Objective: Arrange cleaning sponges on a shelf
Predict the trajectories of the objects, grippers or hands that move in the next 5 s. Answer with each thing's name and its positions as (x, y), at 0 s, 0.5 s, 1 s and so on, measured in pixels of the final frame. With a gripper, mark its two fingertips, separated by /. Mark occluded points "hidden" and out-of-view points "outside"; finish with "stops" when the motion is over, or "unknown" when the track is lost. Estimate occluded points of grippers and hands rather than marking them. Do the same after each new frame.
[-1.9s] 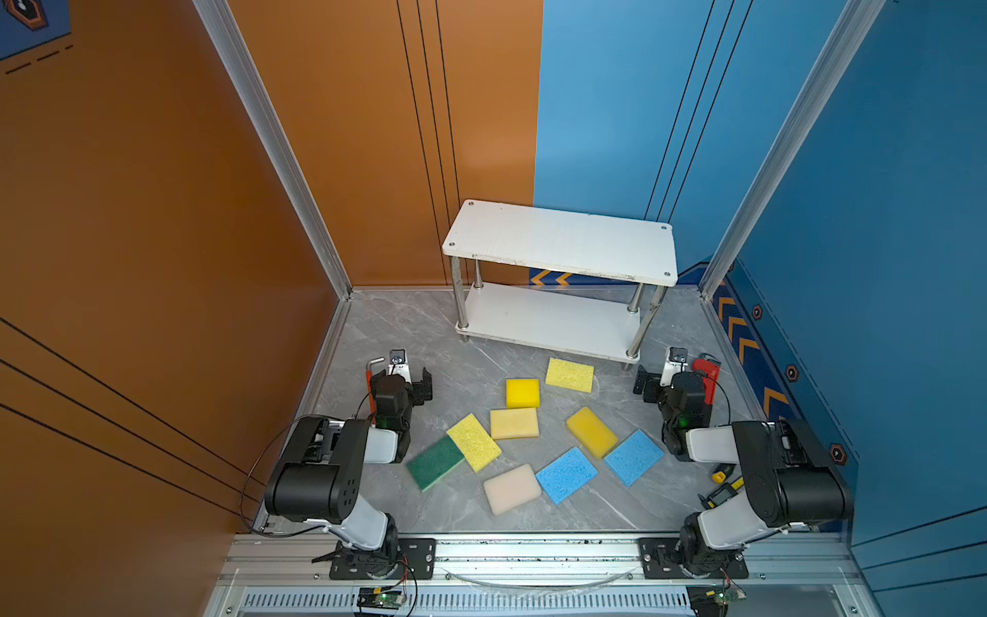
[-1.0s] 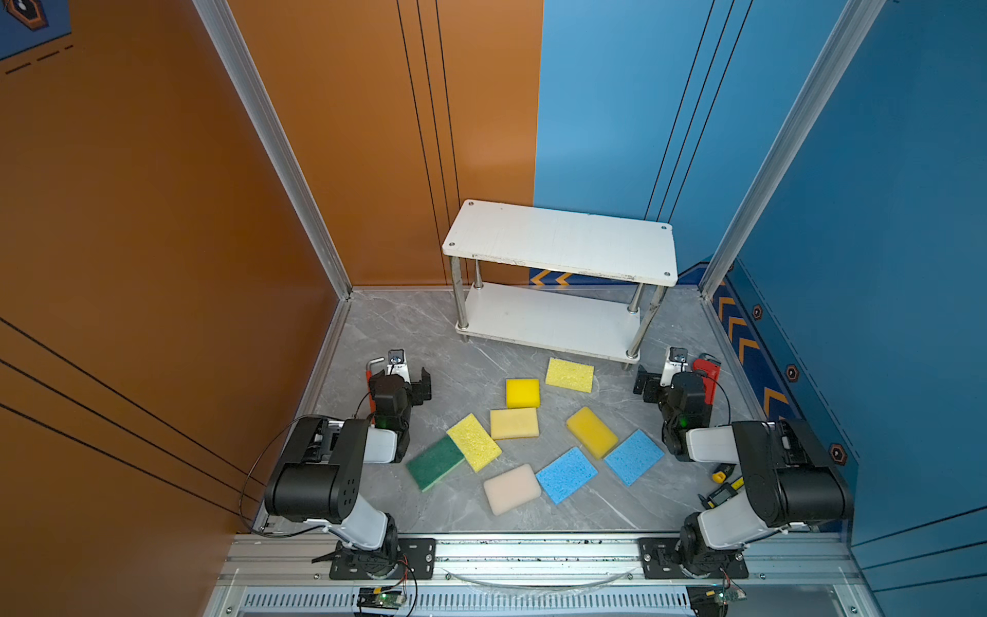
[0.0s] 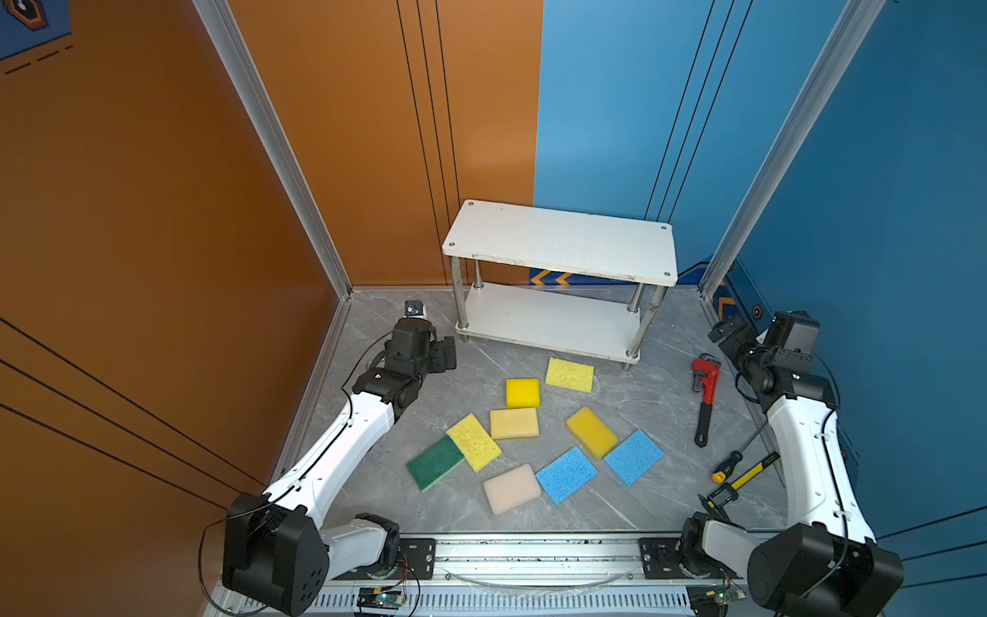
golden yellow rectangular sponge: (592, 430) (592, 430) (592, 430) (592, 430) (592, 430) (592, 430) (592, 430) (593, 430) (583, 393) (595, 346) (621, 302)
robot's left gripper: (408, 344)/(449, 342) (427, 356)/(468, 356) (441, 384)/(479, 378) (445, 398)/(482, 390) (444, 403)/(480, 394) (443, 406)/(479, 397) (442, 407)/(478, 398) (441, 409)/(477, 399) (441, 409)/(478, 399) (443, 406)/(479, 396) (447, 400)/(483, 391)
robot's right gripper: (716, 325)/(744, 358) (668, 337)/(703, 361) (616, 415)/(658, 418) (589, 437)/(628, 427) (577, 434)/(613, 422) (574, 436)/(609, 422) (574, 436)/(604, 425) (578, 433)/(600, 425) (567, 392)/(591, 389) (582, 287)/(610, 291) (647, 245)/(670, 260)

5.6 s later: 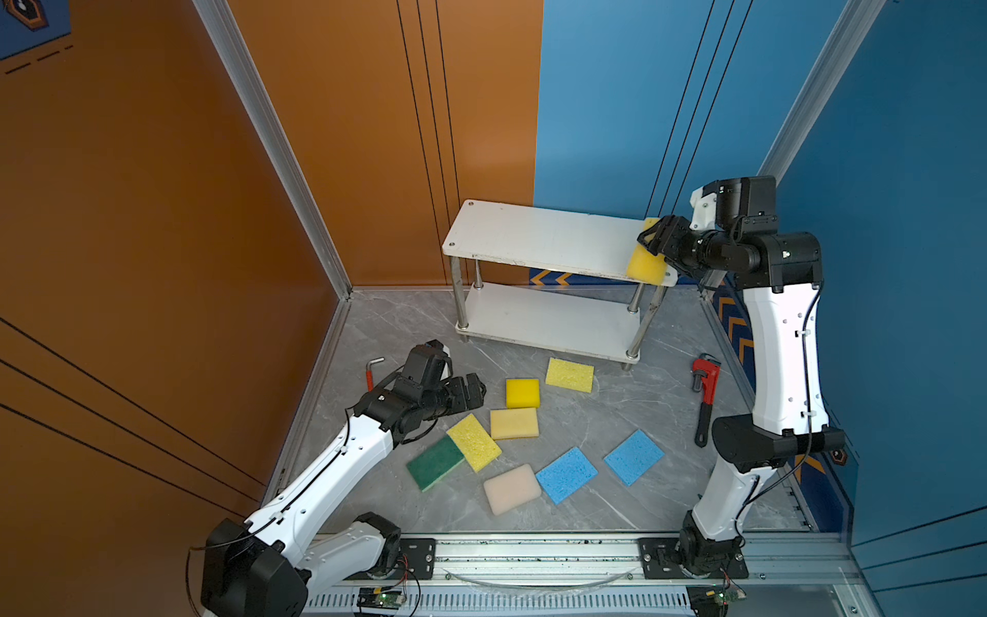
robot's right gripper: (640, 238)/(662, 253) (639, 238)/(661, 252) (637, 239)/(661, 252) (633, 238)/(667, 253) (632, 234)/(671, 244) (631, 224)/(654, 248) (617, 233)/(636, 263) (622, 228)/(642, 260) (618, 216)/(635, 249) (623, 212)/(642, 244) (592, 379)/(634, 384)

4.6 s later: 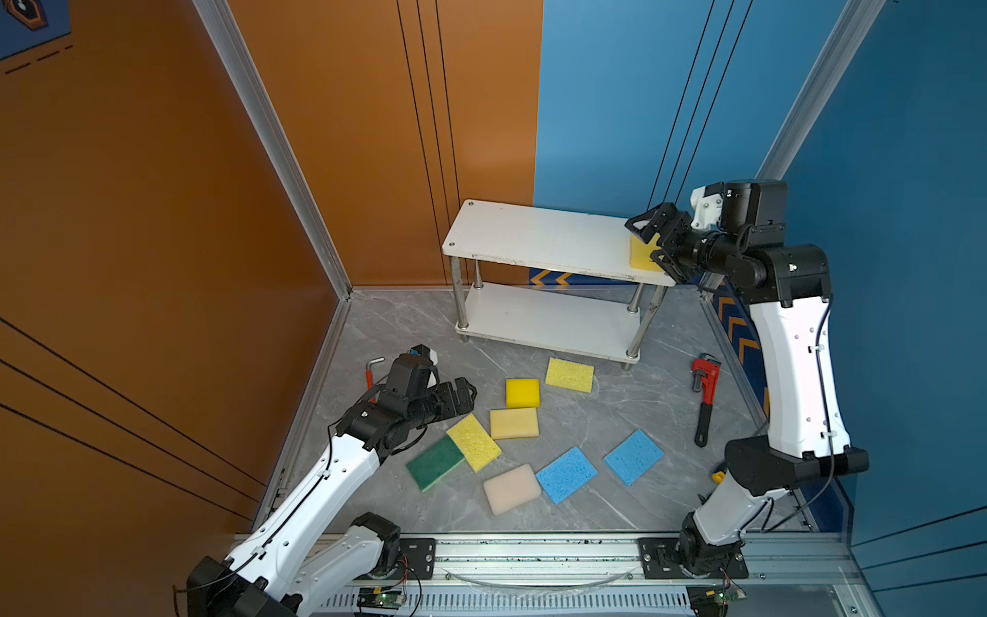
bright yellow square sponge: (523, 393) (523, 393) (523, 393) (523, 393) (524, 393) (529, 383) (531, 390) (531, 390) (532, 390) (532, 392) (559, 305)
robot's left gripper: (439, 402)/(475, 391) (448, 401)/(484, 392) (439, 407)/(475, 396) (425, 422)/(462, 407) (416, 425)/(452, 409) (411, 426)/(447, 408) stops
robot's right gripper: (626, 225)/(650, 254) (591, 406)/(634, 407) (537, 426)/(567, 404) (520, 411)/(543, 384) (513, 402)/(533, 374) (518, 388)/(537, 368) (519, 402)/(544, 379) (516, 390)/(540, 366) (518, 401)/(540, 378) (522, 399)/(538, 383) (520, 353)/(541, 337)

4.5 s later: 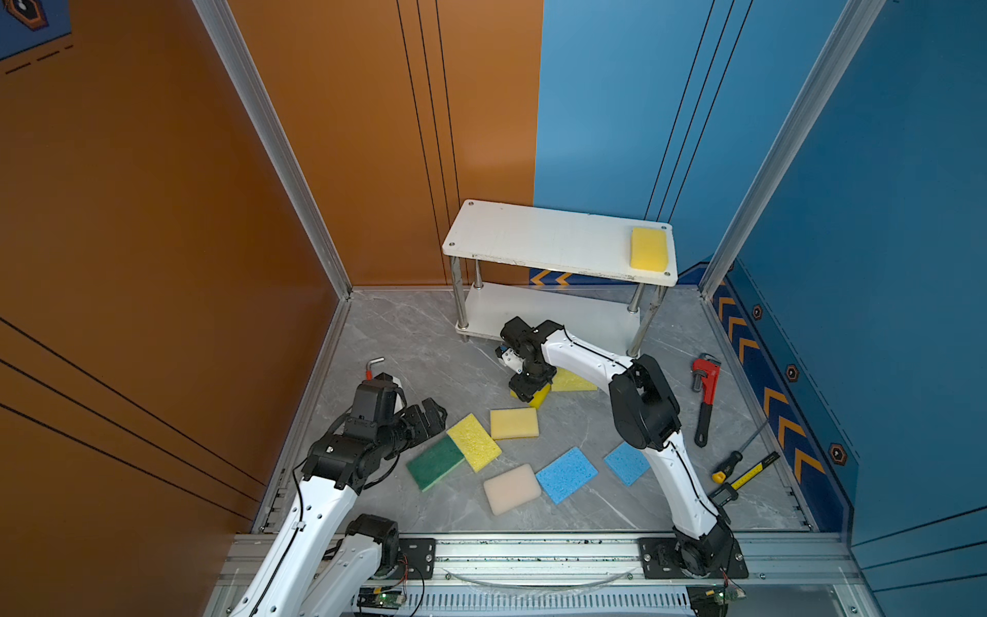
bright yellow square sponge: (532, 392) (559, 305) (584, 236) (608, 234) (598, 241) (594, 243) stops
robot's right gripper: (522, 399)/(538, 383) (520, 353)/(541, 337) (576, 242)/(610, 239) (595, 239)/(625, 244) (586, 242)/(616, 249) (576, 237)/(618, 248) (568, 232)/(609, 244) (606, 192)/(652, 209) (609, 207)/(643, 225) (596, 223)/(626, 239) (578, 238)/(606, 251)

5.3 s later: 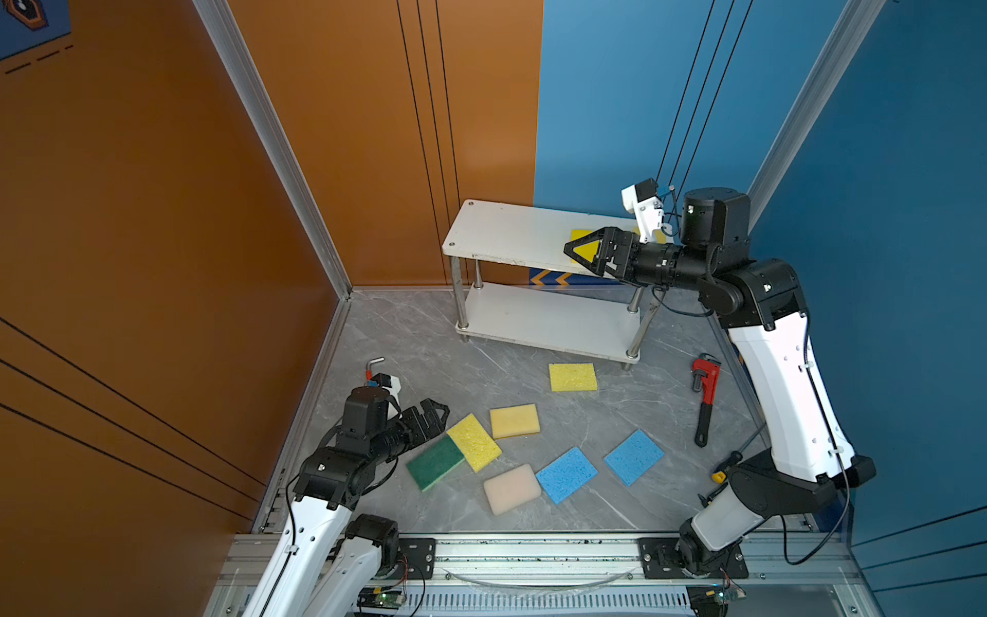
pale yellow thick sponge: (515, 421) (515, 421) (515, 421) (515, 421) (515, 421) (515, 421) (515, 421) (515, 420) (514, 416) (516, 405) (526, 381)
robot's right gripper: (566, 249)/(593, 260) (550, 278)/(578, 282) (533, 321)/(566, 308) (533, 353)/(565, 332) (535, 427)/(546, 384) (539, 439)/(543, 397) (526, 443)/(529, 404) (518, 436)/(521, 399) (519, 431)/(524, 397) (518, 422)/(524, 399) (524, 404)/(534, 382)

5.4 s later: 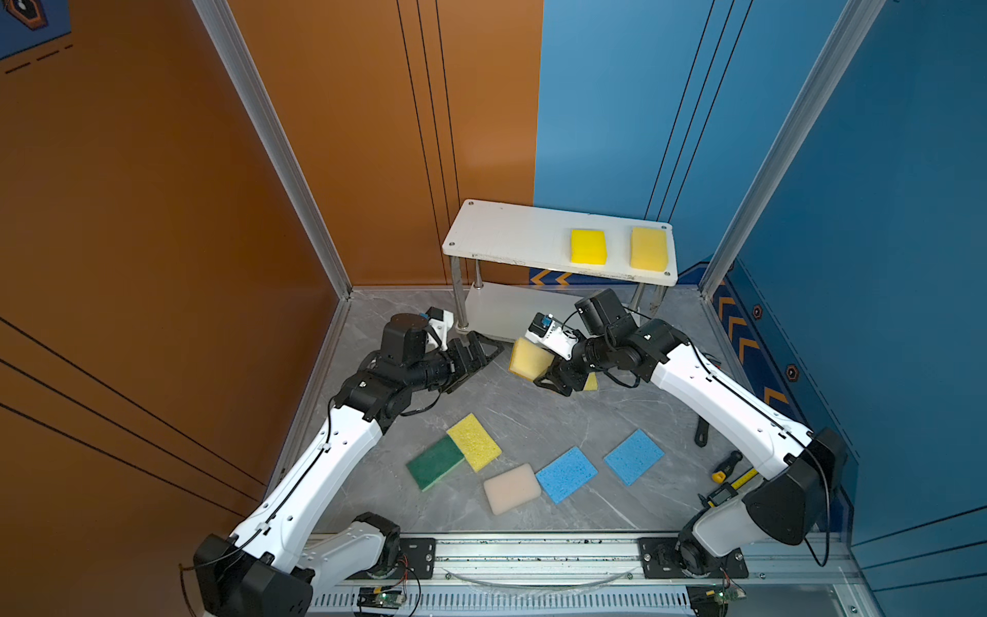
pale yellow thick sponge: (534, 361) (535, 368) (536, 370) (538, 363) (520, 321) (527, 273) (533, 234) (536, 236) (539, 243) stops
robot's left gripper: (478, 367)/(503, 347) (513, 357)/(536, 344) (522, 354)/(531, 348) (523, 351)/(529, 348) (490, 312)/(494, 307) (486, 255)/(488, 248) (511, 235)/(513, 227) (511, 241)/(513, 233) (516, 251)/(519, 236) (529, 256)/(533, 219) (525, 272)/(535, 233)
robot's right gripper: (536, 383)/(548, 357) (539, 390)/(550, 362) (539, 392)/(551, 363) (542, 391)/(558, 356) (600, 329)/(638, 317) (621, 321)/(657, 324) (630, 320)/(667, 325) (635, 321)/(672, 326) (639, 326)/(677, 333) stops

